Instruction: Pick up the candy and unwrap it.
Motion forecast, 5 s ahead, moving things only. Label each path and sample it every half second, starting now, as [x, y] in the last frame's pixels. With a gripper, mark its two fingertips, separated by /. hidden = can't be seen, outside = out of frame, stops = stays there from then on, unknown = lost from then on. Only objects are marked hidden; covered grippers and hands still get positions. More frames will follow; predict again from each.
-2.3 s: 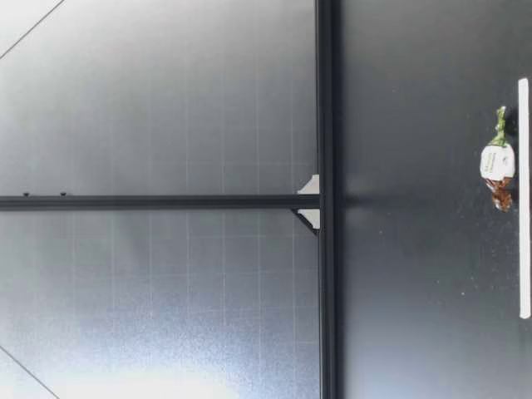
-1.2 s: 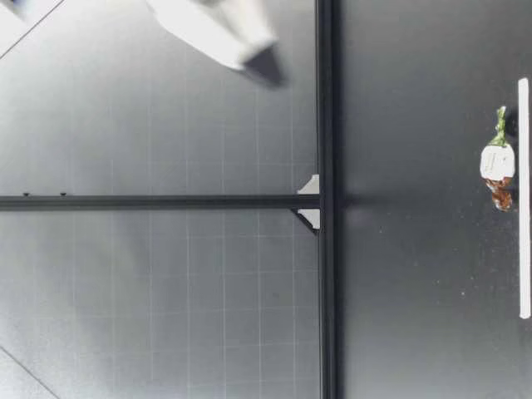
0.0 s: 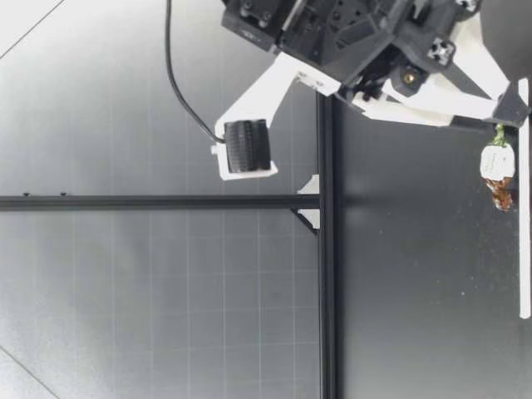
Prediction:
wrapped candy: [498, 162] [494, 167] [323, 184] [283, 202] [242, 221] [227, 224] [218, 222] [209, 221] [216, 216] [213, 213] [220, 213]
robot's left gripper: outside outside outside [220, 294]/[234, 310] [213, 278]/[225, 289] [226, 273]/[228, 273] [224, 284]/[224, 284] [217, 262]/[217, 262] [218, 285]/[218, 285] [225, 270]/[225, 270] [225, 272]/[225, 272]
robot's right gripper: [508, 103]/[461, 111] [490, 103]/[487, 104] [324, 128]/[324, 128] [253, 160]/[253, 160] [234, 170]/[234, 170] [222, 171]/[222, 171] [211, 139]/[211, 139] [193, 181]/[193, 181] [200, 140]/[200, 140] [195, 152]/[195, 152] [201, 153]/[201, 153]

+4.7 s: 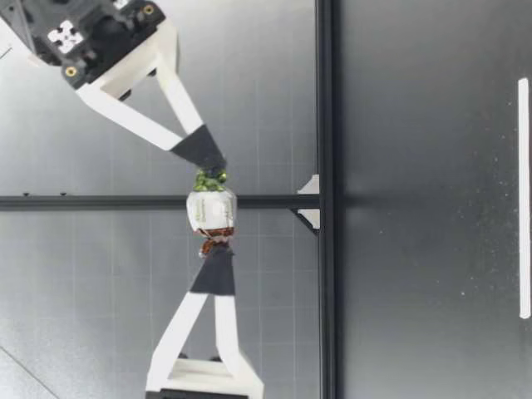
wrapped candy: [212, 212] [225, 214] [239, 215] [206, 227] [174, 239] [185, 253] [190, 255] [204, 260] [158, 252] [139, 238] [154, 242]
robot's left gripper: [225, 268]/[225, 268] [226, 272]/[226, 272] [222, 279]/[222, 279] [180, 294]/[180, 294] [162, 307]/[162, 307] [158, 308]/[158, 308] [161, 313]/[161, 313] [173, 321]/[183, 323] [136, 322]/[147, 323] [115, 305]/[125, 306] [113, 303]/[123, 304]
robot's right gripper: [199, 153]/[199, 153] [199, 157]/[199, 158] [54, 136]/[104, 137] [75, 206]/[148, 205] [97, 221]/[176, 225] [144, 226]/[176, 227] [175, 232]/[175, 232] [145, 215]/[145, 215] [64, 173]/[97, 181] [45, 188]/[131, 216] [77, 206]/[132, 226]

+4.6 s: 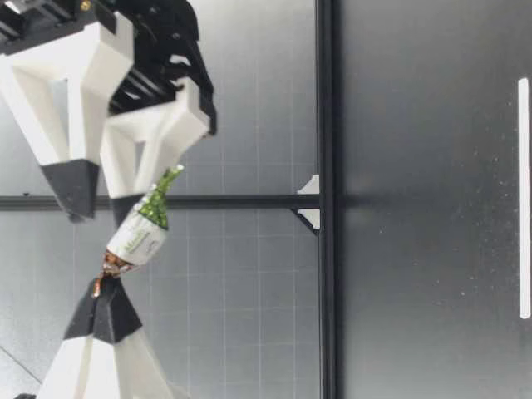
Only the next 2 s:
wrapped candy: [138, 234] [158, 244] [177, 249] [189, 239] [214, 232]
robot's left gripper: [114, 304]/[124, 305] [113, 303]/[123, 304] [125, 305]/[145, 308] [190, 294]/[216, 301] [225, 254]/[219, 251]
robot's right gripper: [42, 189]/[133, 222] [90, 212]/[120, 223] [151, 222]/[151, 222] [154, 220]/[155, 220] [181, 215]/[182, 215]

